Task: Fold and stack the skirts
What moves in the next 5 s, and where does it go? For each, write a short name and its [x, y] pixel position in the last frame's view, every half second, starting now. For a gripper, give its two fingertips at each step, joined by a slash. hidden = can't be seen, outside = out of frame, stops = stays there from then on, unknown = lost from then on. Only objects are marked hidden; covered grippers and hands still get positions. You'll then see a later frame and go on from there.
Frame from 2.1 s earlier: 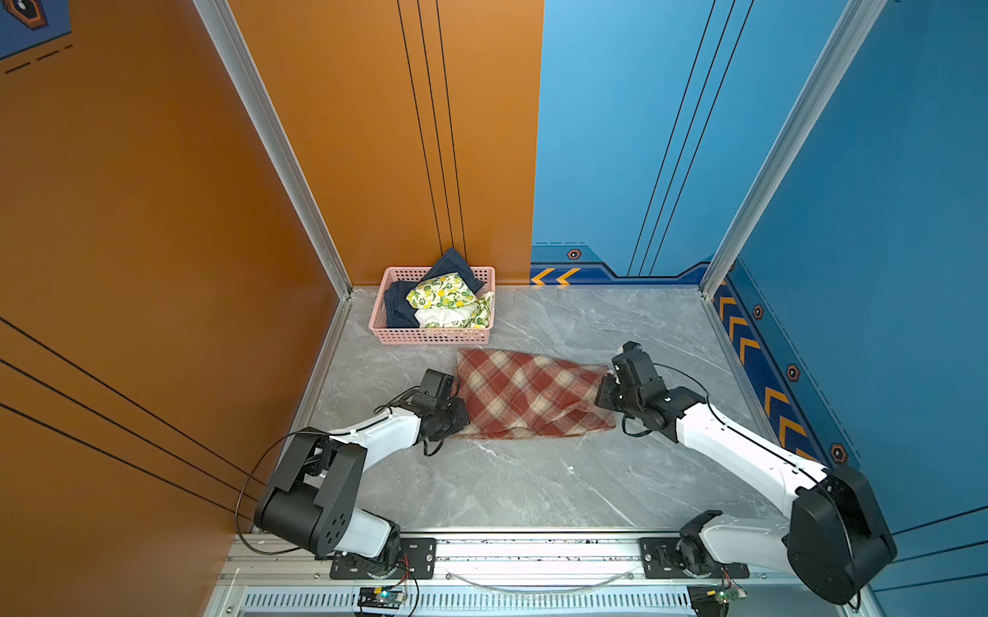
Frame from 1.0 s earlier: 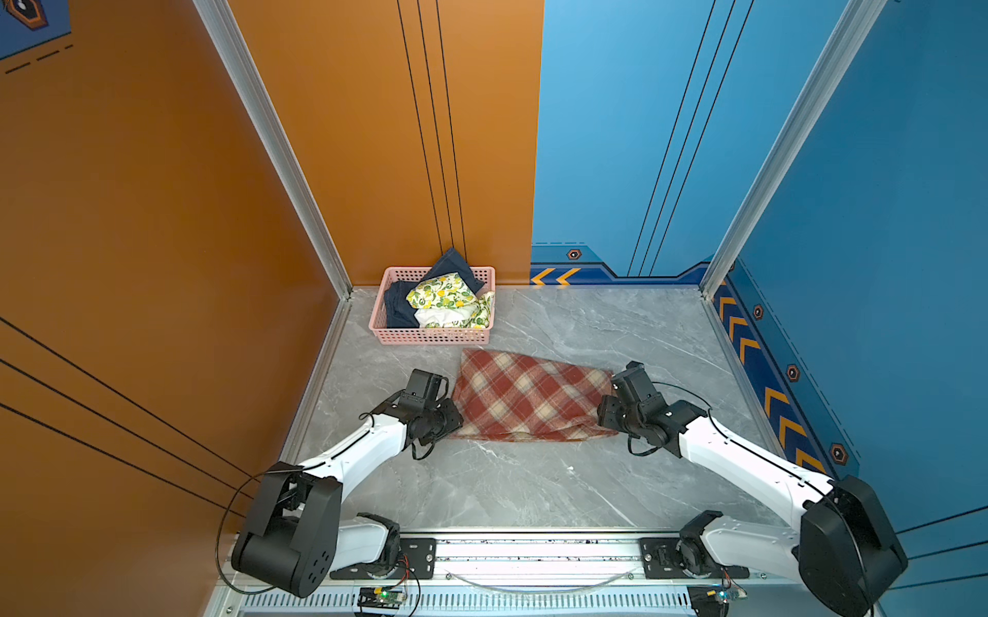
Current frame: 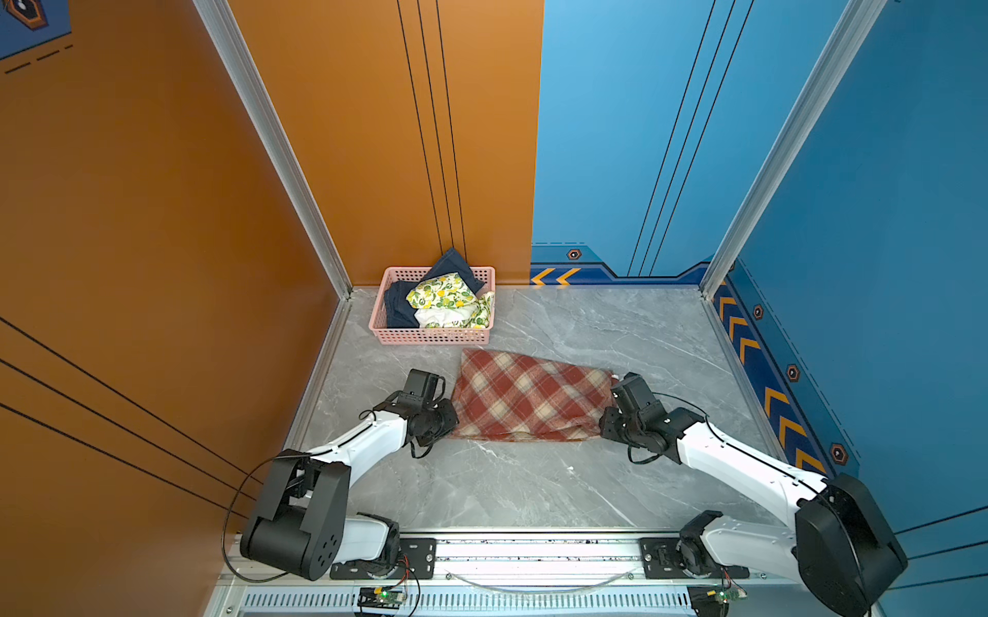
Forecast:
robot's left gripper: [454, 425]/[454, 424] [452, 415]/[452, 415] [446, 416]/[446, 416] [447, 423]/[447, 423] [447, 425]/[447, 425] [446, 427]/[446, 427] [439, 428]/[456, 418] [444, 408]/[470, 400] [443, 418]/[467, 412] [456, 411]/[467, 408] [480, 407]/[482, 406]
robot's right gripper: [600, 423]/[615, 427] [609, 411]/[610, 411] [614, 399]/[625, 401] [605, 427]/[618, 431] [607, 417]/[608, 417] [619, 416]/[619, 417] [608, 408]/[637, 417] [600, 414]/[627, 426] [602, 421]/[613, 427] [614, 412]/[615, 413] [600, 378]/[601, 378]

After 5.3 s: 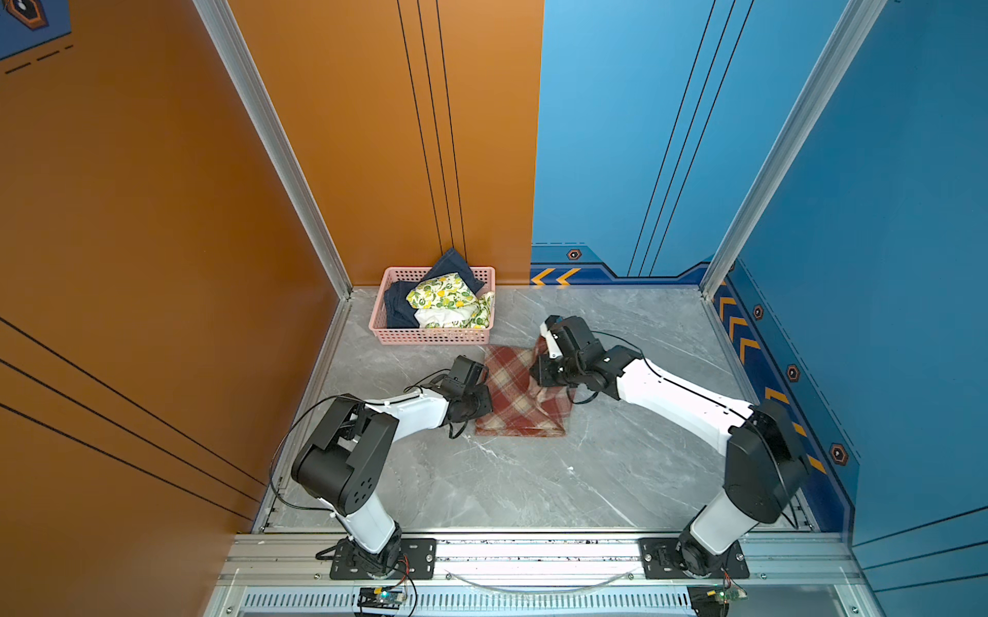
red plaid skirt: [522, 392] [541, 393] [551, 398] stops
robot's left gripper: [485, 407]/[486, 407] [499, 411]/[499, 410] [500, 423]/[508, 421] [494, 414]/[502, 410] [501, 408]/[509, 404] [506, 407]/[511, 404] [511, 406]/[513, 405] [514, 406]/[514, 406] [515, 406]/[515, 406] [505, 409]/[505, 409] [496, 413]/[500, 410]
robot's right gripper: [529, 371]/[536, 371] [544, 349]/[571, 354] [547, 380]/[576, 379] [522, 392]/[548, 385] [530, 398]/[541, 395] [538, 395]/[539, 394] [539, 391]/[540, 391] [533, 397]/[534, 397] [524, 397]/[525, 397] [512, 405]/[530, 404] [505, 402]/[531, 398]

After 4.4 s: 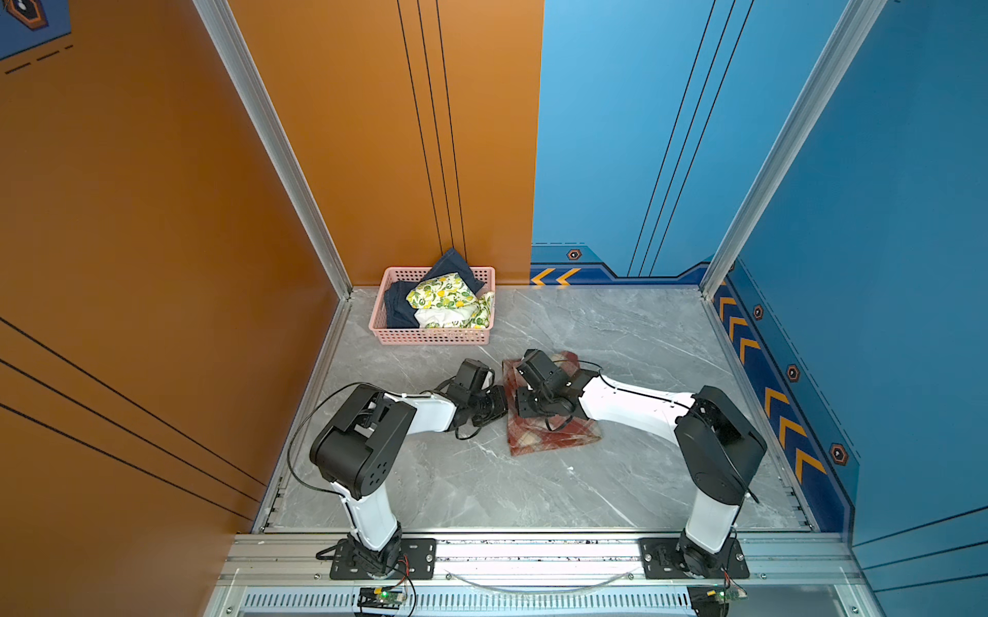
robot's left gripper: [510, 407]/[510, 407] [496, 413]/[500, 410] [496, 413]/[499, 411] [507, 415]/[507, 415] [513, 413]/[513, 413] [514, 413]/[514, 413] [507, 411]/[507, 411] [489, 389]/[494, 386] [528, 377]/[533, 376] [522, 387]/[526, 385] [505, 368]/[522, 362]
robot's right gripper: [516, 405]/[528, 404] [506, 400]/[531, 396] [522, 408]/[529, 406] [532, 398]/[533, 398] [536, 385]/[537, 385] [527, 386]/[528, 386] [506, 402]/[531, 402] [540, 385]/[564, 388] [557, 393]/[574, 397] [547, 425]/[562, 427] [536, 402]/[564, 401]

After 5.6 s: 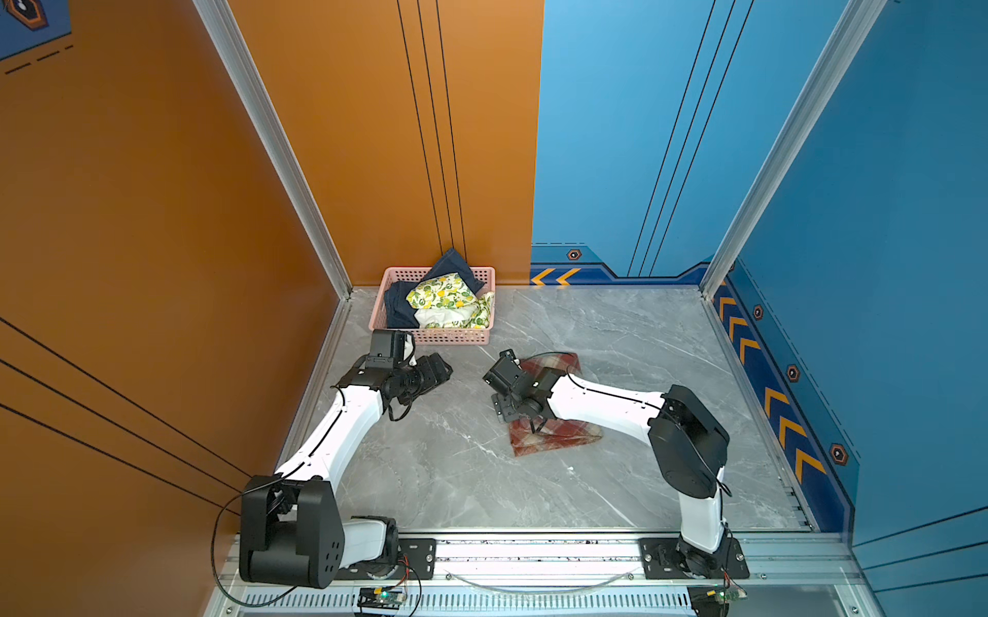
red plaid skirt: [551, 404] [555, 403] [580, 378] [593, 368] [594, 366] [605, 358] [609, 358] [613, 357] [617, 354] [635, 342] [648, 333]
robot's right gripper: [503, 406]/[532, 395] [513, 422]/[534, 405] [572, 386]/[599, 367] [530, 381]/[563, 386] [538, 388]/[567, 402] [600, 369]/[627, 390] [574, 354]/[610, 359] [561, 360]/[592, 355] [577, 365]/[587, 359] [602, 360]/[609, 354] [627, 341]/[635, 336]

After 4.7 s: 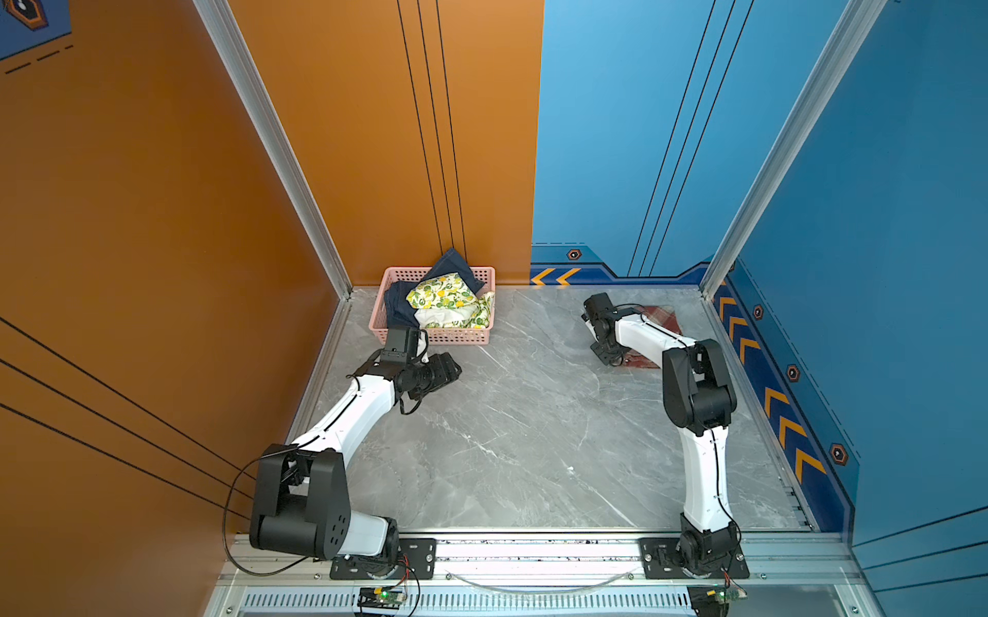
red plaid skirt: [644, 336] [651, 331] [659, 325] stops
robot's left gripper: [437, 382]/[461, 370] [437, 356]/[461, 345] [431, 316]/[458, 308] [397, 299]/[423, 289] [387, 308]/[411, 294] [396, 306]/[417, 291] [399, 304]/[418, 289] [406, 305]/[422, 292] [425, 300]/[443, 287] [435, 299]/[452, 289] [451, 285]/[451, 284]
robot's right gripper: [614, 354]/[621, 348] [633, 336]/[641, 331] [627, 328]/[654, 316] [586, 305]/[622, 305] [538, 305]/[573, 300] [529, 311]/[561, 305] [530, 309]/[562, 303] stops

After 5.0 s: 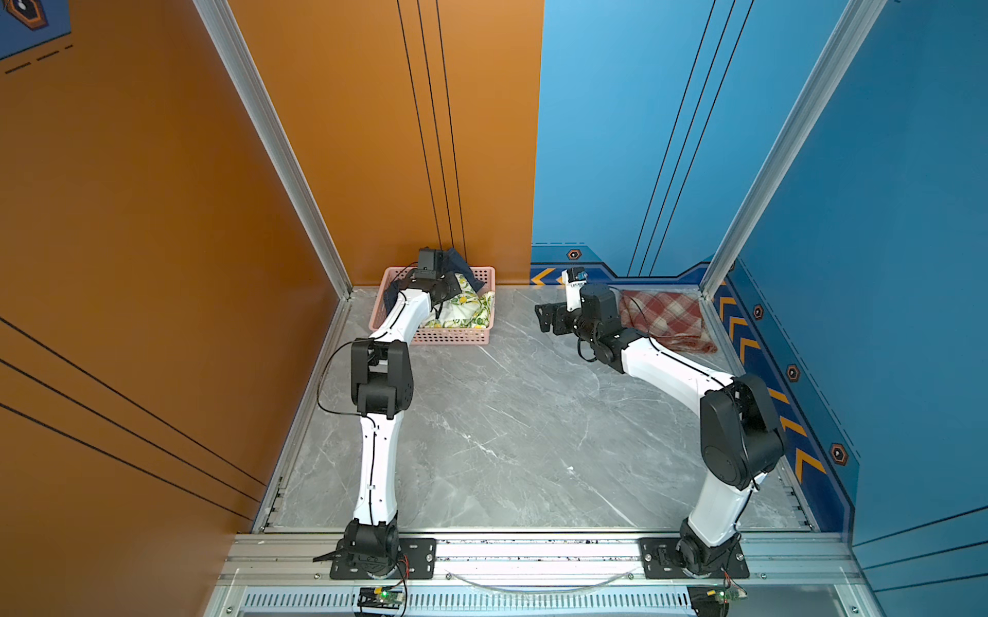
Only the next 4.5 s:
lemon print skirt: [455, 305] [453, 282] [476, 284] [551, 375] [539, 395] [540, 395] [541, 396] [567, 387] [561, 393] [560, 403]
robot's left gripper: [451, 286]/[451, 286] [450, 230]/[450, 230] [486, 205]/[486, 205] [495, 301]/[506, 300] [474, 352]/[501, 351] [465, 372]/[492, 371] [459, 372]/[485, 370] [456, 378]/[482, 375] [469, 381]/[492, 379] [520, 401]/[545, 415]
robot's right gripper: [537, 308]/[568, 303] [555, 304]/[587, 302] [590, 310]/[628, 312] [617, 330]/[657, 336] [570, 390]/[608, 387] [555, 381]/[587, 372] [560, 363]/[561, 362] [568, 300]/[569, 300] [568, 314]/[568, 313] [580, 340]/[580, 340]

